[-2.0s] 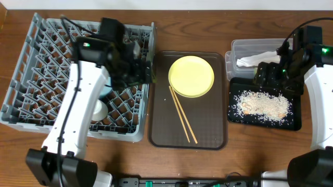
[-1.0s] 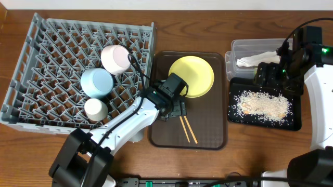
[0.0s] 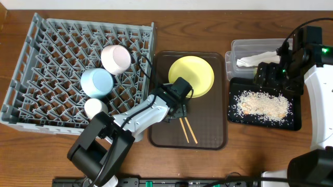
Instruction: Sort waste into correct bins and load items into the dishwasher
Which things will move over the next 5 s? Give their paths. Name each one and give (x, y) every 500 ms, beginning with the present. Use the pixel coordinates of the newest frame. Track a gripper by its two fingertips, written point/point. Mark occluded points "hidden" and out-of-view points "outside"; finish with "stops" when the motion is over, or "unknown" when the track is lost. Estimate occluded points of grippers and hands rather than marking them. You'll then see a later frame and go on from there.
wooden chopstick: (179, 115) (171, 117) (168, 114) (158, 96) (137, 78) (137, 86) (137, 90) stops
wooden chopstick: (184, 115) (184, 115) (184, 116) (184, 117) (184, 117) (184, 117) (184, 117) (184, 117) (178, 114) (160, 94) (142, 67)
left gripper: (172, 105)/(177, 105) (166, 105)/(170, 105) (165, 101)/(169, 101) (157, 84)/(160, 84) (136, 67)/(139, 67) (138, 71)/(148, 73) (170, 98)/(180, 101) (180, 112)/(186, 113) (175, 108)/(178, 108) (158, 88)/(161, 88) (139, 67)/(143, 67)

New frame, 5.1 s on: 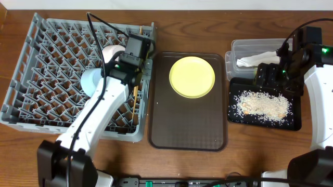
wooden chopstick: (138, 61) hidden hidden (137, 90) (137, 90) (137, 90) hidden hidden hidden (137, 90) (137, 90)
yellow plate: (192, 77) (192, 77) (192, 77) (192, 77) (191, 81) (185, 85) (170, 58) (158, 51) (149, 56) (143, 60) (143, 59)
left gripper: (136, 62)/(139, 63) (148, 68)/(157, 72) (166, 77)/(178, 83) (191, 90)/(201, 97) (194, 95)/(202, 101) (197, 97)/(200, 100) (179, 71)/(183, 74) (164, 57)/(168, 57) (152, 50)/(156, 46) (136, 52)/(143, 48) (116, 68)/(130, 68)
right gripper: (260, 73)/(286, 74) (260, 73)/(286, 74) (260, 73)/(286, 74) (260, 73)/(286, 74) (260, 73)/(286, 74) (260, 73)/(286, 74) (260, 73)/(286, 74) (260, 73)/(286, 74) (260, 74)/(286, 75) (258, 75)/(285, 76) (253, 77)/(282, 78)

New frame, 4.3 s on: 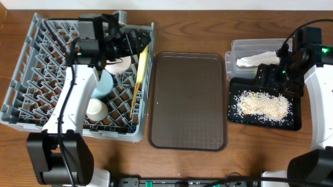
left gripper: (145, 46)/(149, 39) (124, 62)/(135, 60) (104, 78)/(122, 80) (87, 94)/(111, 98) (85, 107)/(111, 109) (84, 121)/(111, 119) (83, 124)/(111, 122) stops
right gripper: (260, 74)/(286, 75) (255, 76)/(283, 77) (250, 79)/(281, 80) (247, 84)/(279, 85) (250, 102)/(282, 104) (253, 120)/(285, 122) (253, 112)/(287, 112) (251, 101)/(287, 99) (245, 105)/(279, 102) (242, 107)/(275, 104) (242, 107)/(275, 104)

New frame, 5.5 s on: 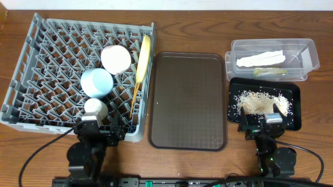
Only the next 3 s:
left gripper: (81, 117)/(117, 114) (87, 106)/(114, 104) stops

